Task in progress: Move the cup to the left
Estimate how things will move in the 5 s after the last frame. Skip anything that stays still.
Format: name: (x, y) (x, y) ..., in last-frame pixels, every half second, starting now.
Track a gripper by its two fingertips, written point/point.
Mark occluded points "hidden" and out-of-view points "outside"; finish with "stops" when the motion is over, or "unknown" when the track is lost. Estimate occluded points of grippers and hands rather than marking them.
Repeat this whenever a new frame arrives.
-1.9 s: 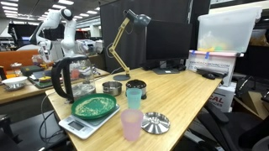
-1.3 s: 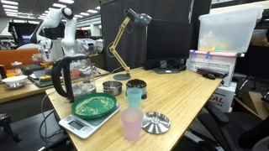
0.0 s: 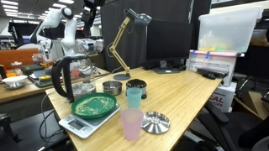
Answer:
black two-finger gripper: (85, 35)/(88, 36) (94, 46)/(96, 45) (107, 55)/(108, 53) (112, 62)/(114, 60) (113, 71)/(115, 68) (122, 78)/(123, 74) (131, 84)/(133, 79) (131, 90)/(132, 85) (130, 94)/(132, 89) (132, 93)/(133, 90) (135, 89)/(136, 88)

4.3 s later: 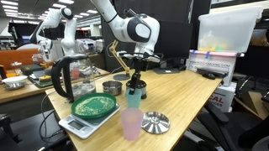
teal plastic cup: (134, 98) (133, 97) (137, 91) (133, 66) (109, 56) (95, 56) (94, 56) (92, 56) (88, 61) (91, 70) (96, 75)
black two-finger gripper: (131, 94)/(132, 90) (134, 92)/(134, 90) (138, 85)/(138, 83) (133, 59)/(134, 58) (109, 50)/(110, 49) (94, 51)/(95, 50) (93, 51)/(94, 50) (91, 51)/(92, 50) (87, 56)/(88, 55) (89, 65)/(90, 65) (94, 70)/(95, 69)

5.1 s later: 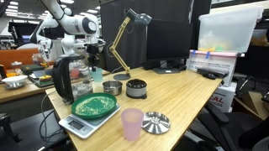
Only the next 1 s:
teal plastic cup: (97, 75) (100, 80) (100, 80)
black two-finger gripper: (94, 71)/(95, 70) (98, 75)/(100, 74) (98, 58)/(102, 58)

